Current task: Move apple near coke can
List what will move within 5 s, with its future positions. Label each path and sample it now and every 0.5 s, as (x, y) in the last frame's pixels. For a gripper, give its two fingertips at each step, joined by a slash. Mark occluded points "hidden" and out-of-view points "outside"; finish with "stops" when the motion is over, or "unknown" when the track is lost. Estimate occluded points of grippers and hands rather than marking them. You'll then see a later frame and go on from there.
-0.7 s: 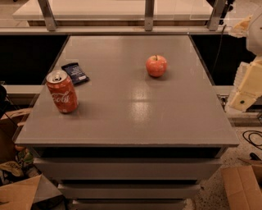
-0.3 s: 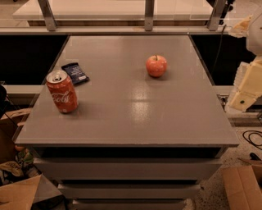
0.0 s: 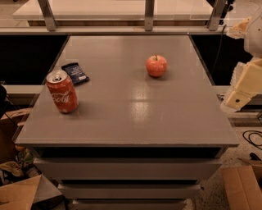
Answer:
red apple: (156, 66) (156, 66) (156, 66) (156, 66) (156, 66) (156, 66) (156, 66) (156, 66) (155, 67) (153, 69) (151, 73)
robot gripper: (226, 109)/(228, 34) (207, 101)/(214, 35) (193, 97)/(204, 38) (182, 94)/(196, 42) (171, 92)/(187, 46) (164, 89)/(180, 47) (158, 89)/(173, 50) (153, 91)/(167, 54) (150, 91)/(163, 58) (149, 89)/(159, 62) (148, 87)/(156, 66)

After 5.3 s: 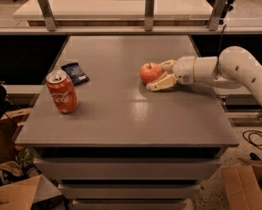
robot gripper: (148, 87)/(156, 66) (148, 87)/(156, 66) (148, 87)/(156, 66) (148, 87)/(156, 66) (148, 87)/(156, 66) (148, 87)/(156, 66) (148, 87)/(154, 64) (149, 86)/(161, 56) (151, 86)/(163, 49) (151, 79)/(159, 40) (151, 73)/(155, 31)

